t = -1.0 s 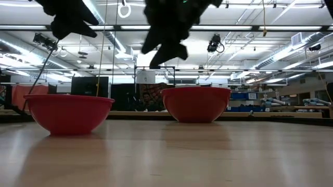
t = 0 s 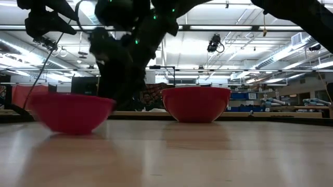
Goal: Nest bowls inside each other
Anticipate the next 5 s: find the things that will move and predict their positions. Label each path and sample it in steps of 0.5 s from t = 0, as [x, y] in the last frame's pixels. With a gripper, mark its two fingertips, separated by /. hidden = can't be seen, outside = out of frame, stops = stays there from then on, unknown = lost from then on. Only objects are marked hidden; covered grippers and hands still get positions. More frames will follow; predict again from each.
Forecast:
small pink bowl: [71, 113] [86, 113] [106, 104] [149, 64] [172, 61] hidden hidden hidden hidden hidden hidden
robot's left gripper: [76, 32]/[77, 19] [83, 18]/[83, 3] [93, 14]/outside outside outside outside outside outside [119, 5]/outside [111, 18]/[114, 8] [99, 38]/[100, 29]
robot's right gripper: [97, 108]/[107, 111] [107, 119]/[110, 119] [114, 112]/[114, 112] [147, 64]/[147, 64] [173, 61]/[173, 61] [195, 92]/[195, 92] [197, 107]/[198, 107] [193, 93]/[198, 93] [189, 45]/[195, 49] [215, 27]/[220, 34] [232, 17]/[235, 29]

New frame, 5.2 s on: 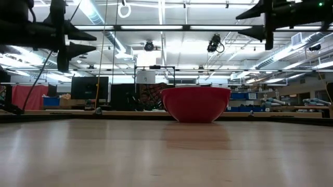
robot's left gripper: [96, 47]/[96, 39] [95, 55]/[95, 46] [94, 60]/[95, 52] [94, 61]/[95, 53] [94, 61]/[95, 53] [94, 61]/[95, 53] [94, 61]/[95, 53] [94, 61]/[95, 53] [94, 62]/[95, 59] stops
robot's right gripper: [235, 20]/[237, 32] [240, 43]/[241, 53] [242, 50]/[242, 59] [242, 49]/[242, 58] [241, 51]/[242, 59] [247, 50]/[248, 54] [250, 53]/[251, 57] stops

